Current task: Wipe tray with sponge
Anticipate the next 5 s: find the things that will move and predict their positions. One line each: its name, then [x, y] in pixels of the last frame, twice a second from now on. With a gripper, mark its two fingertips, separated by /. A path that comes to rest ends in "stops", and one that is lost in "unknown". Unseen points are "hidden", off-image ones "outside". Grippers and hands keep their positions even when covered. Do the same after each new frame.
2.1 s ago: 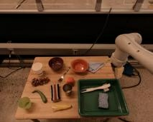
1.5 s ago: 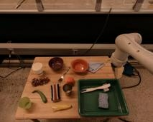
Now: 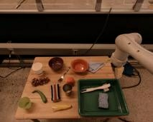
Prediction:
blue-gray sponge: [104, 101] [104, 101] [104, 101] [104, 101] [104, 101] [104, 101] [104, 103] [107, 101] [104, 99] [99, 101] [103, 101]
robot's right gripper: [116, 79]/[105, 66] [117, 83]/[106, 70] [117, 94]/[104, 81] [115, 99]/[101, 86] [114, 103]/[99, 91] [113, 105]/[97, 94] [109, 104]/[99, 97] [108, 99]/[107, 97] [105, 95]/[104, 94] [98, 98]/[97, 97] [103, 99]/[102, 98]

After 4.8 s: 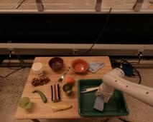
blue-gray sponge: [99, 103] [109, 99] [105, 96] [95, 99] [98, 102] [106, 97] [99, 98] [95, 103] [98, 103] [106, 100] [107, 96]
green tray: [102, 97] [102, 97] [101, 97] [93, 98] [93, 98] [95, 97] [95, 97] [95, 97] [95, 97] [96, 97] [98, 96]
white dish brush: [96, 89] [96, 89] [95, 87] [87, 89] [87, 89] [89, 89] [89, 89] [89, 89] [89, 89] [89, 89] [91, 88]
small metal cup: [68, 89] [68, 89] [68, 89] [64, 90] stops
robot's right gripper: [99, 99]/[98, 99] [109, 95]/[108, 95] [107, 93]/[106, 93] [96, 96]/[95, 96] [99, 99]/[98, 98] [107, 94]/[106, 94] [102, 94]/[101, 94] [95, 99]/[94, 99] [97, 101]/[96, 100] [108, 96]/[108, 96] [109, 93]/[108, 93]

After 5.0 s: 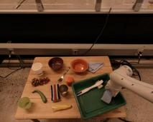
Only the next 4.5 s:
blue-gray sponge: [107, 96] [98, 102] [92, 105] [88, 102] [89, 99] [98, 95] [105, 94] [107, 97] [104, 98] [103, 97]
white dish brush: [91, 88] [91, 88] [91, 88] [91, 88] [91, 88] [90, 87] [94, 87] [95, 86] stops
robot's right gripper: [109, 93]/[108, 93] [99, 98]/[98, 98] [93, 101]/[92, 100] [88, 99]/[87, 98] [88, 97]/[87, 96] [99, 92]/[98, 92] [106, 90]/[105, 89] [109, 94]/[108, 93] [109, 99]/[100, 91] [111, 99]/[96, 87]

